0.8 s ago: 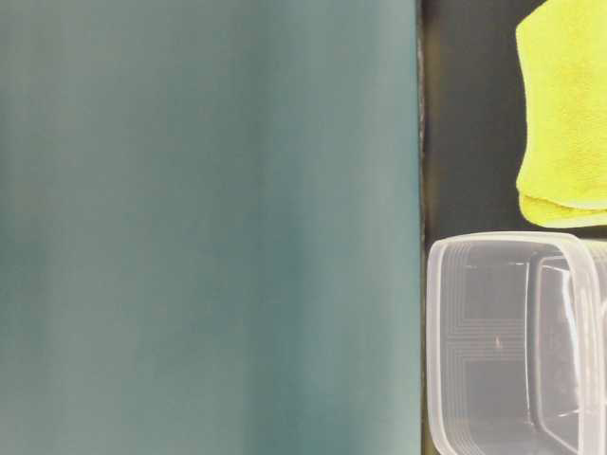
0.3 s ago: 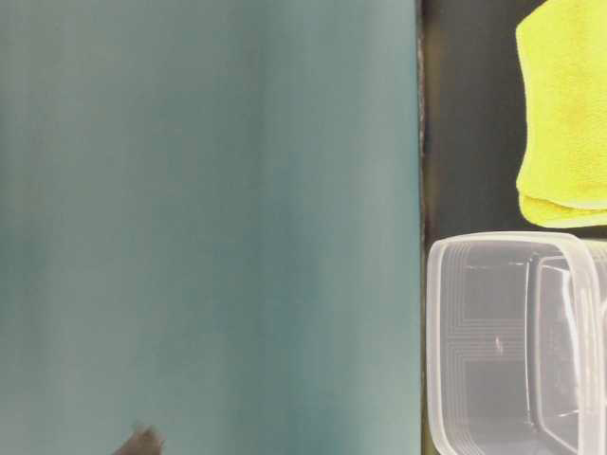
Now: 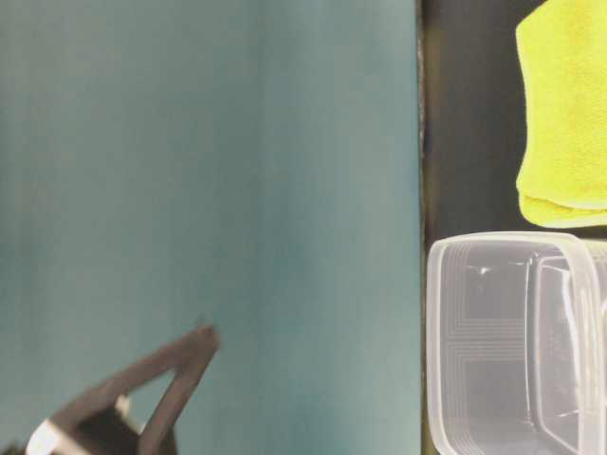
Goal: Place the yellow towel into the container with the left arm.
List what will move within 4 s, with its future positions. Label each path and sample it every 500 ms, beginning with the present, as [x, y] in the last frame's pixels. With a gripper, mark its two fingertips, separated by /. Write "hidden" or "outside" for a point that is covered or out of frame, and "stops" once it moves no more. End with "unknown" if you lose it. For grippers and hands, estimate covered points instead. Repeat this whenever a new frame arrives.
yellow towel: [570, 114] [570, 114] [570, 114] [571, 113] [456, 178] [310, 282] [400, 310] [491, 338] [548, 355]
black robot gripper: [208, 328]/[214, 339] [369, 187]/[376, 201] [521, 73]/[526, 90] [605, 84]/[605, 100] [464, 172]/[466, 185] [261, 299]/[264, 313] [262, 313]/[266, 331] [263, 326]/[268, 349] [264, 335]/[269, 360]

